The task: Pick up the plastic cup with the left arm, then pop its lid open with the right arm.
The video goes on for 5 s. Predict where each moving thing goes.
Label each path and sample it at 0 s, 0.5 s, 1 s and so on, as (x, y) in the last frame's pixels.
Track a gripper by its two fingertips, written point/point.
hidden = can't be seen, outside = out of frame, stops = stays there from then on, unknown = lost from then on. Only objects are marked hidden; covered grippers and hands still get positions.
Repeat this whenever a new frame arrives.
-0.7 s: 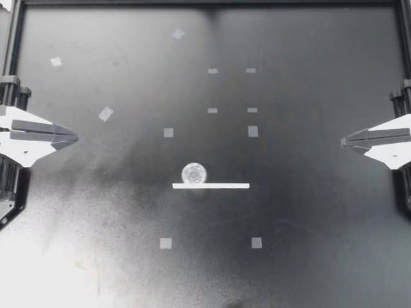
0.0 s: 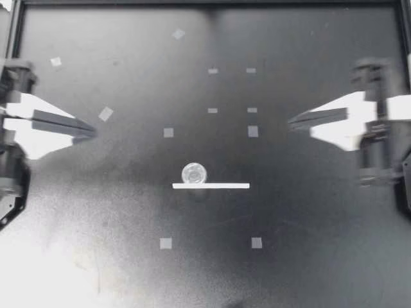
left gripper: (96, 131)/(96, 135) (116, 144)/(115, 148) (135, 157)/(134, 161) (154, 165)/(153, 176) (167, 164)/(168, 182) (175, 163)/(179, 182) (180, 163)/(184, 182) (185, 161)/(191, 183) (188, 162)/(194, 184) (195, 167)/(199, 188) (190, 163)/(192, 182)
right gripper: (288, 122)/(288, 126) (254, 143)/(254, 146) (220, 164)/(220, 167) (198, 178)/(199, 180) (197, 177)/(198, 180) (196, 173)/(197, 176) (195, 171)/(196, 174) (202, 173)/(203, 176) (204, 173)/(205, 176) (201, 174)/(203, 177) (212, 167)/(214, 170)

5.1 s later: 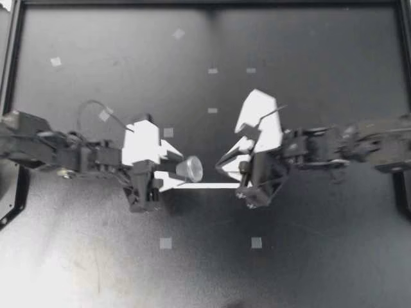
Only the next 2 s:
clear plastic cup: (188, 169) (185, 158) (184, 152) stops
clear round plastic lid: (195, 169) (190, 157) (189, 143) (203, 136) (219, 142)
left gripper: (189, 162)/(190, 180) (188, 151)/(188, 170) stops
right gripper: (215, 166)/(216, 169) (205, 164)/(206, 168) (202, 157)/(205, 163) (211, 144)/(221, 153) (220, 137)/(231, 147)

